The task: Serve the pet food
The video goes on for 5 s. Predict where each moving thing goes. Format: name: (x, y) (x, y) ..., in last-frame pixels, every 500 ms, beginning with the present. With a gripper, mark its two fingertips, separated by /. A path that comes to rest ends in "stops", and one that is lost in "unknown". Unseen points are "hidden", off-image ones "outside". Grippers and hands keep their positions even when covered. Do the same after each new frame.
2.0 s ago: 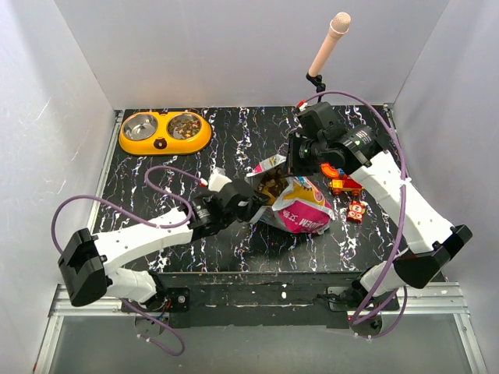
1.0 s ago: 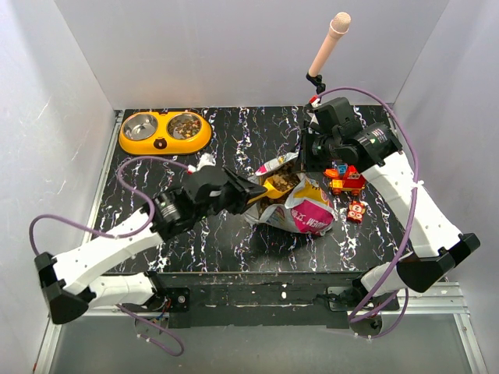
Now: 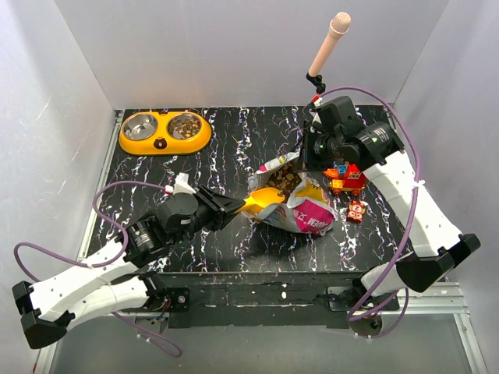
yellow plastic scoop: (264, 199) (283, 189) (276, 193) (274, 192) (276, 184) (277, 182) (286, 185) (291, 188) (286, 184) (282, 182) (279, 183)
open pet food bag: (292, 199) (292, 199) (294, 199) (297, 200) (297, 201) stops
robot's left gripper: (241, 205)/(243, 200) (270, 192)/(273, 187) (251, 203)/(252, 199) (243, 205)/(243, 201) (245, 196)/(243, 193) (257, 186)/(258, 182) (271, 192)/(275, 186) (271, 193)/(272, 189) (263, 189)/(263, 186) (253, 190)/(252, 187) (244, 191)/(243, 188)
robot's right gripper: (296, 168)/(296, 168) (295, 169)/(295, 169) (301, 171)/(301, 171) (307, 168)/(307, 168) (307, 168)/(307, 168) (306, 169)/(306, 169) (304, 169)/(304, 169) (303, 171)/(303, 171) (309, 167)/(309, 167) stops

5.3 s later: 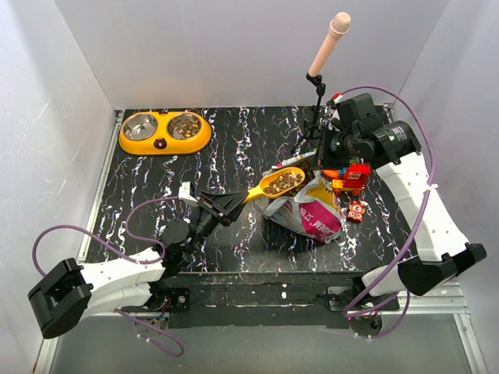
yellow plastic scoop: (278, 184) (259, 171) (242, 132) (192, 109) (149, 112) (137, 123) (133, 129) (130, 128) (133, 123) (128, 120) (148, 121)
robot's left gripper: (248, 193)/(247, 191) (230, 189)/(228, 186) (222, 145)/(221, 141) (178, 120)/(176, 115) (128, 130)/(126, 126) (123, 129)/(121, 124) (120, 136)/(118, 130) (116, 129)/(116, 123) (122, 116)/(124, 111) (118, 116)/(121, 111) (133, 115)/(134, 110)
robot's right gripper: (312, 166)/(312, 166) (311, 166)/(311, 166) (312, 170)/(312, 170) (317, 179)/(317, 179) (317, 178)/(317, 178) (317, 177)/(317, 177) (319, 177)/(319, 177) (321, 175)/(321, 175) (322, 175)/(322, 175) (321, 174)/(321, 174) (316, 166)/(316, 166)

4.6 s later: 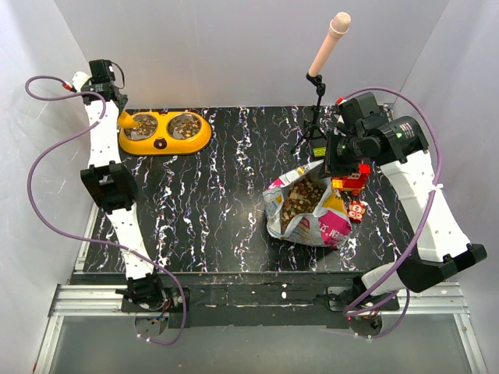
yellow plastic scoop: (126, 119) (153, 121) (216, 155) (226, 167) (248, 175) (268, 179) (285, 187) (278, 191) (270, 188) (267, 185) (262, 193)
open pet food bag: (306, 207) (303, 200) (290, 188) (287, 188) (288, 190) (289, 191) stops
robot's left gripper: (117, 113)/(120, 108) (139, 118)/(140, 112) (191, 150)/(191, 144) (199, 165)/(200, 158) (243, 176)/(247, 171) (266, 187)/(271, 182) (268, 190)/(271, 185) (252, 194)/(254, 190) (242, 192)/(243, 187) (240, 189)/(243, 184) (232, 197)/(233, 192)
robot's right gripper: (321, 174)/(321, 174) (315, 162)/(315, 162) (297, 147)/(297, 147) (292, 152)/(292, 152) (291, 153)/(291, 153) (287, 157)/(287, 157) (287, 162)/(287, 162) (295, 157)/(295, 157) (296, 157)/(296, 157) stops

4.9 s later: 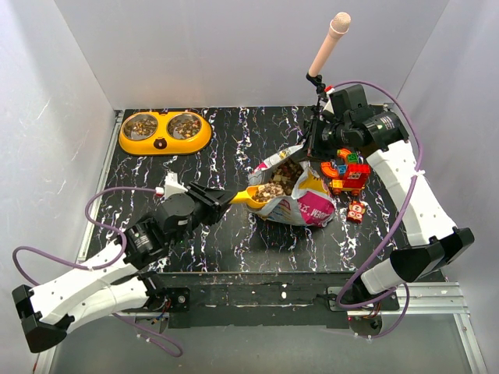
yellow plastic scoop: (261, 194) (265, 186) (268, 181) (270, 187) (268, 183) (269, 178) (266, 155) (248, 111) (219, 101) (196, 114) (173, 125)
open pet food bag: (292, 191) (292, 191) (293, 192) (295, 193) (296, 193) (296, 193) (296, 193) (299, 200) (301, 202) stops
robot's left gripper: (233, 196)/(234, 191) (234, 187)/(234, 183) (237, 187)/(238, 183) (240, 193)/(242, 188) (237, 188)/(237, 185) (241, 183)/(241, 181) (231, 172)/(230, 170) (228, 124)/(228, 119) (179, 109)/(177, 104) (153, 128)/(152, 123) (157, 132)/(157, 127)
robot's right gripper: (299, 158)/(299, 158) (299, 157)/(299, 157) (301, 159)/(301, 159) (302, 159)/(302, 159) (303, 158)/(303, 158) (305, 158)/(305, 158) (306, 158)/(306, 158) (310, 171)/(310, 171) (311, 173)/(311, 173) (314, 172)/(314, 172) (317, 170)/(317, 170)

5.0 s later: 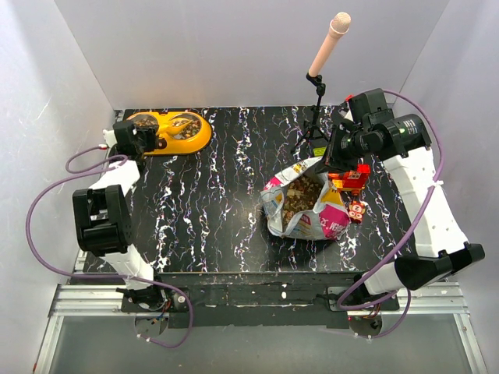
yellow plastic scoop: (172, 125) (176, 123) (179, 121) (178, 120) (175, 119) (175, 115) (196, 150) (196, 169) (193, 182) (188, 183) (182, 181)
open pet food bag: (303, 202) (304, 202) (304, 201) (304, 201) (304, 201) (306, 203) (306, 203) (305, 205) (304, 207) (300, 208) (295, 209)
robot's left gripper: (157, 132)/(156, 127) (155, 130)/(155, 125) (162, 122)/(164, 117) (171, 109)/(174, 105) (168, 104)/(173, 102) (165, 109)/(168, 105) (179, 150)/(180, 145) (176, 170)/(177, 165) (177, 183)/(179, 176) (156, 199)/(164, 173) (221, 211)/(238, 197)
robot's right gripper: (317, 170)/(317, 170) (318, 168)/(318, 168) (319, 167)/(319, 167) (320, 167)/(320, 167) (320, 167)/(320, 167) (323, 166)/(323, 166) (319, 168)/(319, 168) (315, 172)/(315, 172) (312, 179)/(312, 179) (307, 180)/(307, 180) (299, 176)/(299, 176)

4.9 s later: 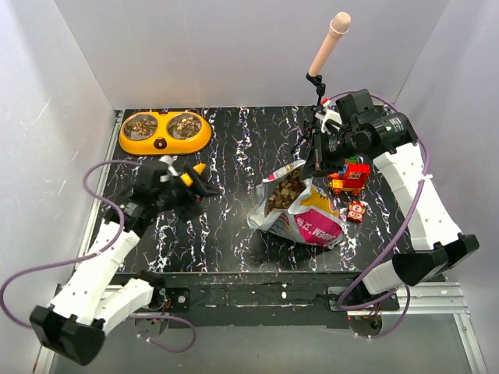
open pet food bag: (296, 209) (294, 210) (290, 212) (277, 218) (259, 210) (254, 205) (252, 201) (252, 200) (252, 199) (254, 201) (256, 203)
robot's left gripper: (206, 209)/(220, 191) (254, 198)/(273, 197) (259, 193)/(261, 193) (233, 201)/(234, 201) (222, 185)/(223, 184) (212, 168)/(213, 168) (213, 157)/(214, 156) (206, 129)/(206, 129) (197, 171)/(214, 145) (226, 169)/(233, 156) (224, 160)/(225, 159)
robot's right gripper: (300, 176)/(300, 176) (297, 178)/(297, 178) (288, 183)/(288, 183) (262, 205)/(282, 198) (287, 214)/(291, 212) (273, 204)/(294, 185) (273, 208)/(290, 187) (275, 198)/(275, 198) (279, 200)/(279, 200) (284, 203)/(284, 203) (299, 204)/(299, 204)

